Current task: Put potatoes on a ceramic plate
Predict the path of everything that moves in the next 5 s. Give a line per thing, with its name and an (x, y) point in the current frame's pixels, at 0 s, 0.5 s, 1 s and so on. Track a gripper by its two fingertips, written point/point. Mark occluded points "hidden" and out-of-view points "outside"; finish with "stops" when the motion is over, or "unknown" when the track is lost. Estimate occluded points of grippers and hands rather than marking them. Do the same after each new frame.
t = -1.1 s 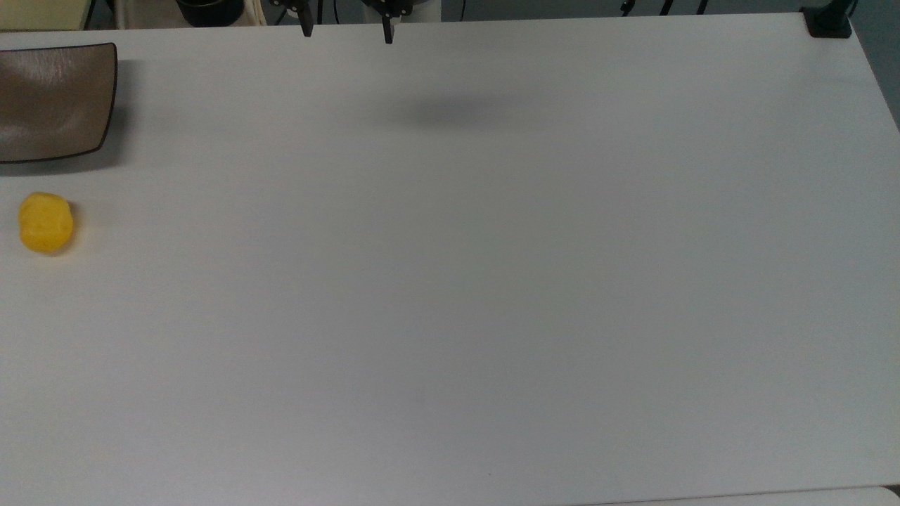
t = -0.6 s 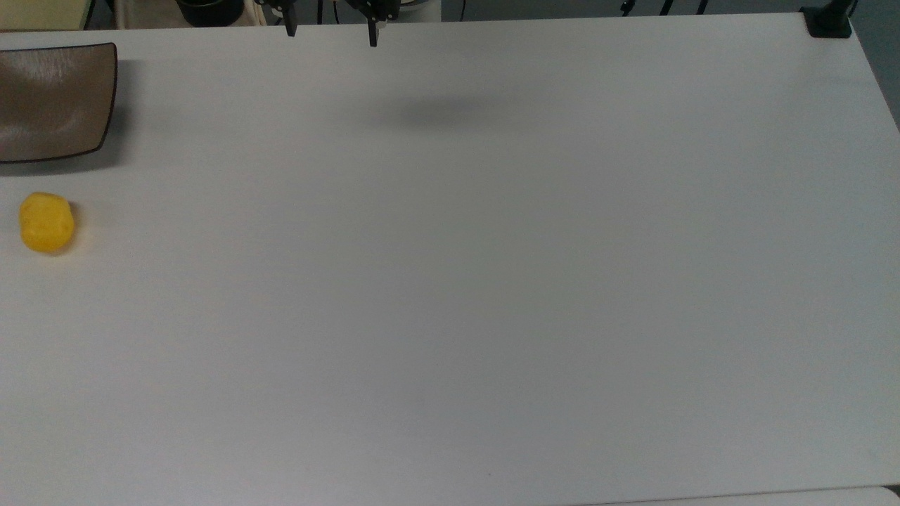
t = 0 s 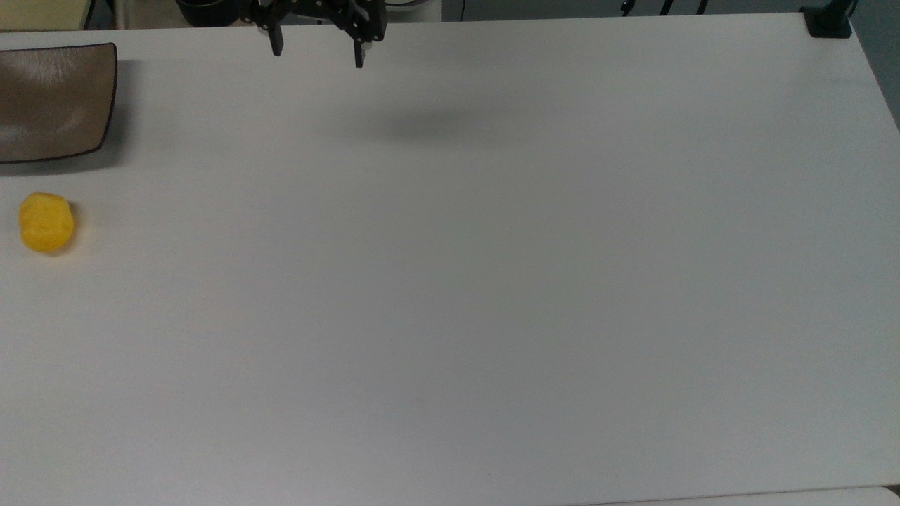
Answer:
yellow potato: (46, 224) (46, 224) (46, 224) (46, 224) (46, 224) (43, 223) (26, 214) (1, 171) (8, 112) (30, 90) (35, 90)
black robot gripper: (277, 55)/(359, 67) (167, 86)/(248, 108) (59, 110)/(139, 138) (0, 151)/(75, 178) (11, 203)/(86, 225) (3, 216)/(72, 238) (3, 212)/(49, 232) (0, 166)/(12, 190) (0, 104)/(31, 132) (0, 95)/(44, 129) (12, 87)/(68, 114)

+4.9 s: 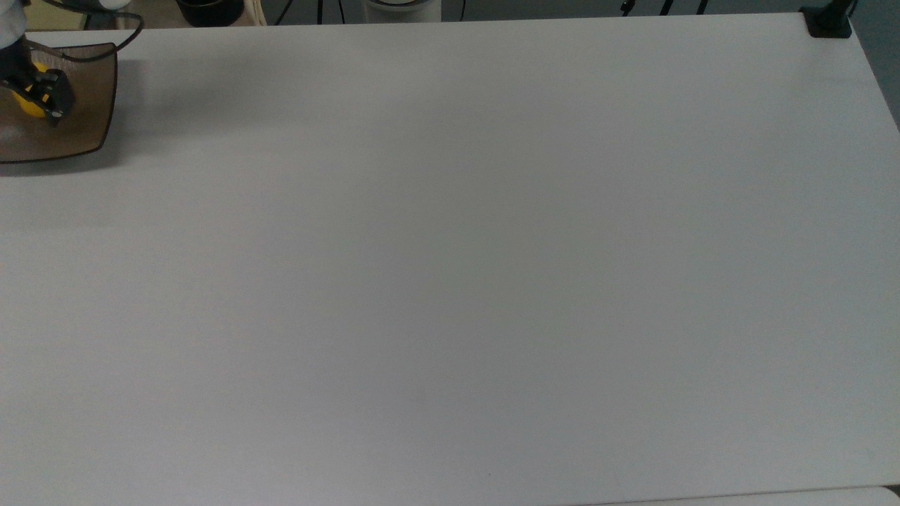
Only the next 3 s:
black robot gripper: (0, 94)/(53, 125) (55, 61)/(123, 75) (134, 22)/(209, 27) (241, 21)/(322, 23) (317, 46)/(399, 46) (321, 46)/(403, 50) (314, 39)/(395, 42)

